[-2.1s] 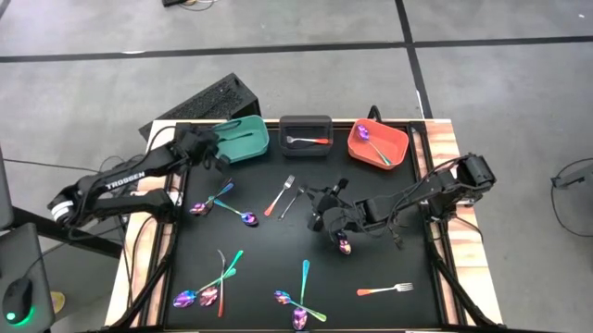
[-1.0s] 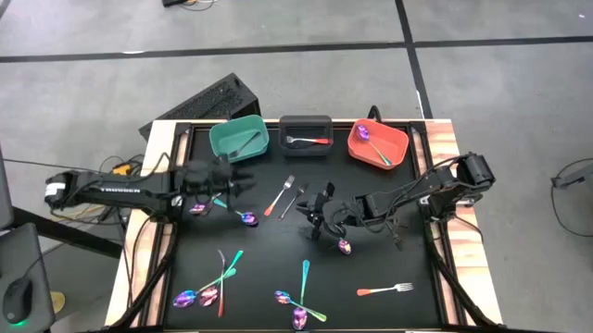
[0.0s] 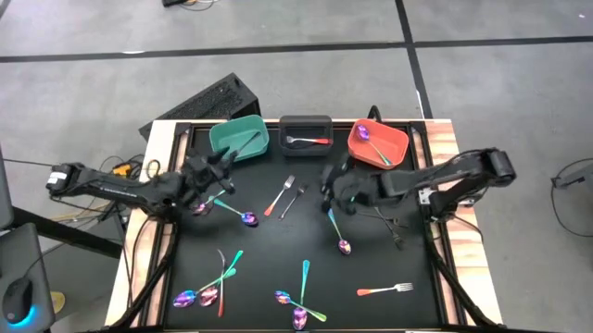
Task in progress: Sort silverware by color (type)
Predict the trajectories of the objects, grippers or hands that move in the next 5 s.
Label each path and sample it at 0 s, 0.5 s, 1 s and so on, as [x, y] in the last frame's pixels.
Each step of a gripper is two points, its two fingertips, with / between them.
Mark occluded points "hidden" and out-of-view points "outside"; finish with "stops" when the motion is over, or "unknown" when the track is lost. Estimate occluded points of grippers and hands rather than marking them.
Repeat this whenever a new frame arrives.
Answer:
left gripper: [229, 147]/[238, 152] [239, 150]/[246, 155] [249, 153]/[255, 158] [259, 155]/[263, 162] [266, 166]/[269, 173] [272, 177]/[276, 184] [274, 184]/[279, 190] stops
right gripper: [323, 172]/[329, 166] [327, 182]/[333, 175] [331, 192]/[336, 183] [335, 202]/[340, 191] [330, 212]/[340, 203] [326, 222]/[339, 215] [327, 226]/[341, 221] [331, 227]/[343, 223] [334, 229]/[343, 227] stops

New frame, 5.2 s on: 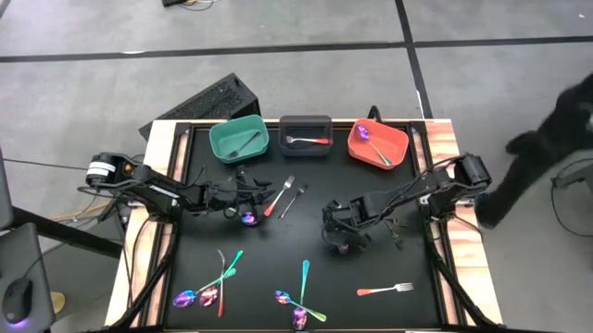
iridescent spoon: [341, 233] [340, 232] [339, 232] [340, 221] [340, 203] [341, 185] [353, 168] [369, 151] stops
right gripper: [335, 232]/[342, 230] [335, 232]/[342, 230] [335, 231]/[341, 230] [335, 220]/[341, 218] [335, 202]/[340, 199] [335, 183]/[340, 180] [347, 165]/[352, 163] [362, 148]/[368, 145] [363, 146]/[372, 142] [359, 152]/[370, 146] [353, 164]/[364, 156]

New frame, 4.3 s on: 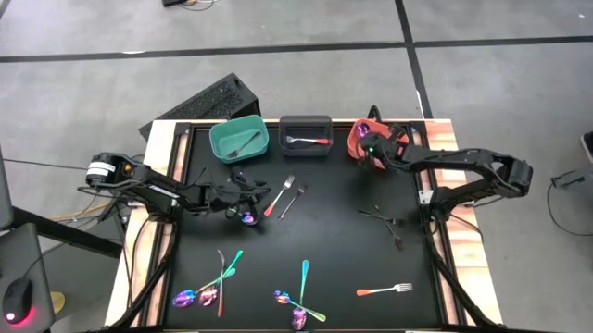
left gripper: [267, 182]/[271, 190] [266, 183]/[272, 190] [264, 184]/[273, 191] [263, 185]/[273, 191] [264, 183]/[272, 189] [267, 181]/[271, 190] [268, 172]/[274, 180] [270, 173]/[275, 181] [276, 184]/[282, 192] [279, 190]/[284, 196] [291, 195]/[294, 199]
right gripper: [361, 148]/[372, 142] [355, 159]/[366, 152] [349, 170]/[360, 163] [343, 186]/[353, 178] [325, 203]/[331, 198] [305, 205]/[309, 200] [303, 203]/[307, 198] [323, 197]/[328, 191] [331, 200]/[335, 194] stops

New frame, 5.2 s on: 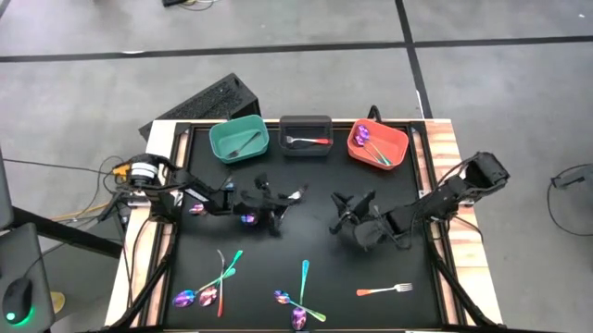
silver fork with red handle: [281, 201] [285, 201] [290, 201] [292, 202] [293, 202] [306, 185] [313, 191] [316, 194] [309, 203] [301, 219] [308, 222]
left gripper: [298, 198]/[300, 202] [298, 198]/[300, 202] [298, 199]/[299, 202] [297, 200]/[299, 203] [296, 199]/[297, 206] [293, 191]/[295, 204] [303, 191]/[304, 202] [303, 192]/[304, 203] [303, 201]/[303, 212] stops
right gripper: [331, 196]/[335, 191] [320, 203]/[324, 197] [309, 210]/[312, 203] [300, 215]/[307, 203] [303, 203]/[306, 199] [322, 189]/[325, 186] [334, 201]/[336, 198] [333, 200]/[335, 197] [324, 206]/[326, 203] [313, 214]/[315, 211] [316, 214]/[319, 210]

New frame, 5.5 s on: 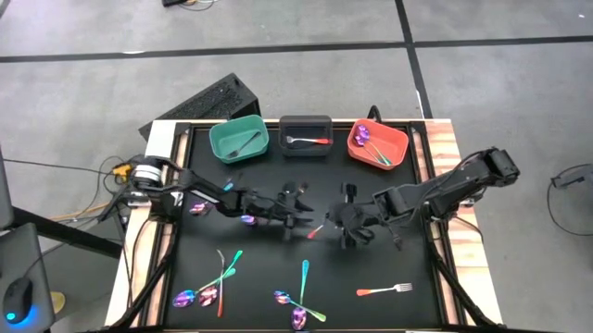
silver fork with red handle: [319, 227] [316, 223] [313, 219] [297, 216] [282, 212] [282, 224] [283, 229] [283, 228] [282, 227] [304, 199] [296, 155]
left gripper: [314, 210]/[313, 220] [316, 214]/[315, 221] [317, 217]/[317, 221] [308, 205]/[308, 208] [298, 192]/[298, 196] [297, 188]/[297, 192] [302, 189]/[302, 193] [302, 190]/[302, 194] [298, 189]/[298, 192] [270, 181]/[271, 184] [266, 182]/[267, 186]
right gripper: [325, 216]/[328, 212] [321, 215]/[324, 209] [318, 213]/[321, 205] [314, 212]/[317, 203] [309, 212]/[313, 201] [291, 215]/[295, 204] [278, 227]/[285, 217] [276, 228]/[281, 221] [276, 227]/[279, 223] [296, 198]/[299, 194] [289, 155]/[292, 152]

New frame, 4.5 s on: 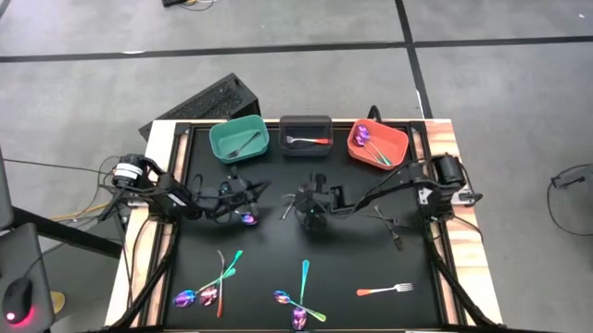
silver fork with red handle: [304, 199] [296, 155] [301, 146] [306, 137] stops
left gripper: [270, 181]/[271, 184] [266, 182]/[267, 186] [267, 187]/[268, 191] [269, 191]/[270, 195] [273, 212]/[273, 218] [264, 216]/[264, 222] [238, 190]/[243, 196] [245, 150]/[246, 164] [253, 133]/[251, 150] [263, 150]/[259, 165] [273, 166]/[267, 180]
right gripper: [296, 198]/[299, 194] [289, 155]/[292, 152] [296, 148]/[298, 142] [302, 142]/[305, 132] [290, 193]/[291, 185] [305, 204]/[306, 197] [307, 201]/[309, 193] [304, 178]/[308, 168] [303, 168]/[308, 157] [304, 178]/[310, 168] [305, 188]/[311, 179]

